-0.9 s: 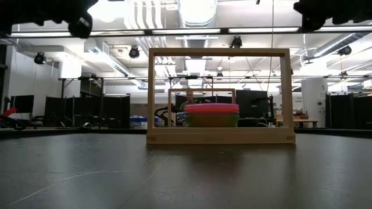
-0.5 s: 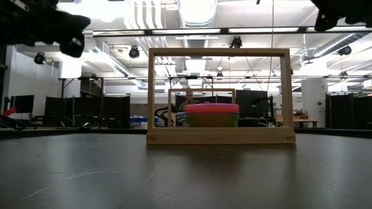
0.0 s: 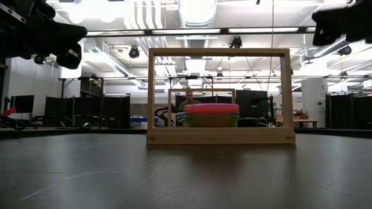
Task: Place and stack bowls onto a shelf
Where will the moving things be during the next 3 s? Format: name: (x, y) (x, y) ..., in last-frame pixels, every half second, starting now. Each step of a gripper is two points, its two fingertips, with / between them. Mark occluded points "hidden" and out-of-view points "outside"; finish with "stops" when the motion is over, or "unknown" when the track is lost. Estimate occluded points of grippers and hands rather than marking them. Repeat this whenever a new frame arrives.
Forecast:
left gripper: (87, 31)/(87, 30) (94, 49)/(93, 48) (94, 54)/(94, 53) stops
right gripper: (312, 17)/(312, 15) (320, 27)/(321, 25) (304, 40)/(305, 38) stops

